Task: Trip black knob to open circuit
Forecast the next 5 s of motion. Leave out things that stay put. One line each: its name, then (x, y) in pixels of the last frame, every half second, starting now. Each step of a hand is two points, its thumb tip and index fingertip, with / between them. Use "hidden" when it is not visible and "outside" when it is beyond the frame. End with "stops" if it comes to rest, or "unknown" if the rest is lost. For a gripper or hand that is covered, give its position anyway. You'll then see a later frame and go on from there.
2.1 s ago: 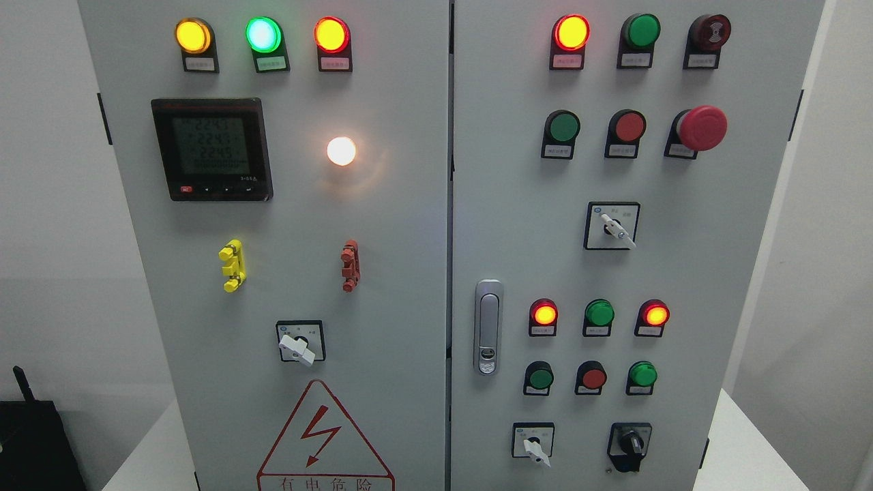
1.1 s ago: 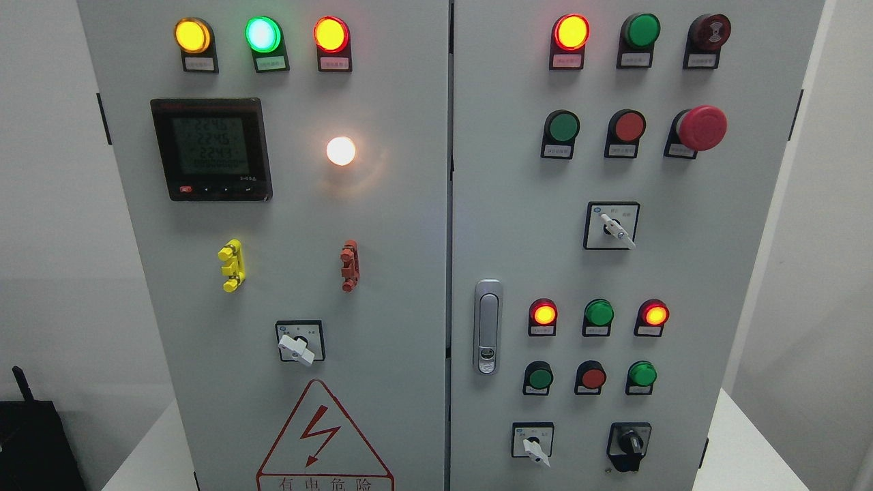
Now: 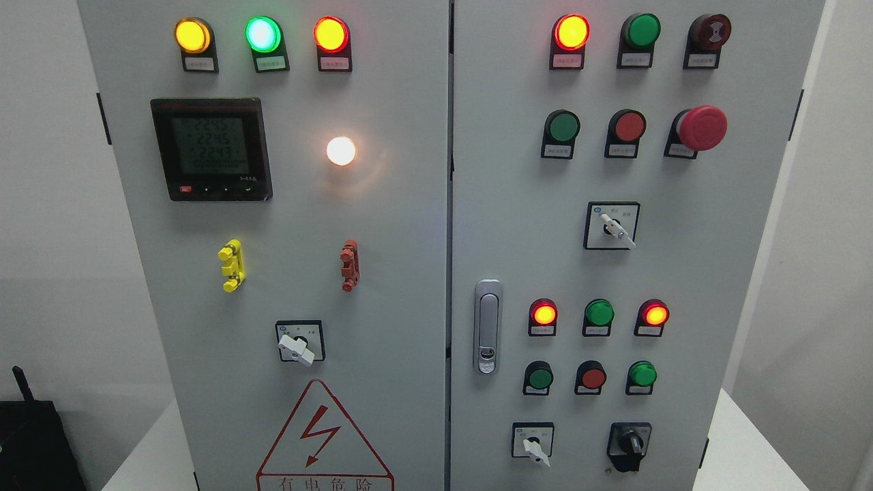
robot hand: outside (655, 490)/(656, 483) (653, 490)/(654, 476) (648, 490)/(648, 470) (645, 490)/(644, 468) (644, 490)/(642, 466) (643, 490)/(641, 465) (641, 490)/(639, 466) stops

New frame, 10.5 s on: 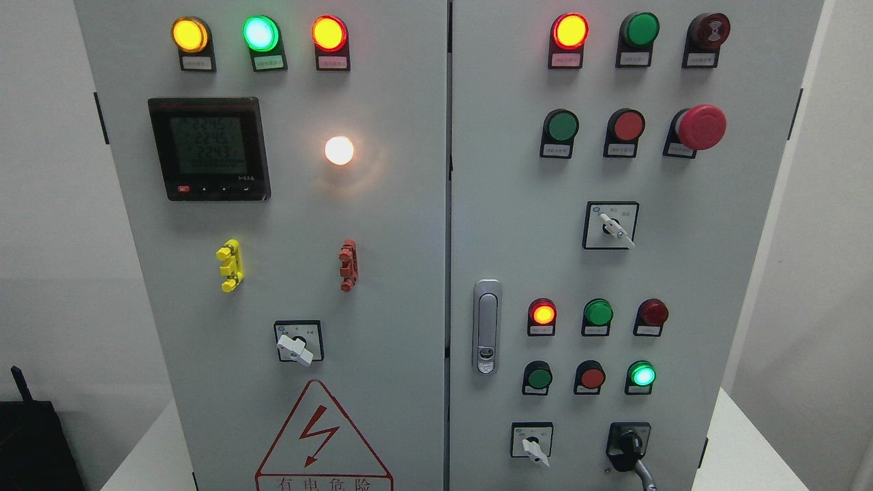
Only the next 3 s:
robot hand: (640, 490)/(638, 465) (644, 490)/(641, 462) (645, 490)/(642, 462) (653, 490)/(652, 465) (666, 490)/(664, 471) outside outside

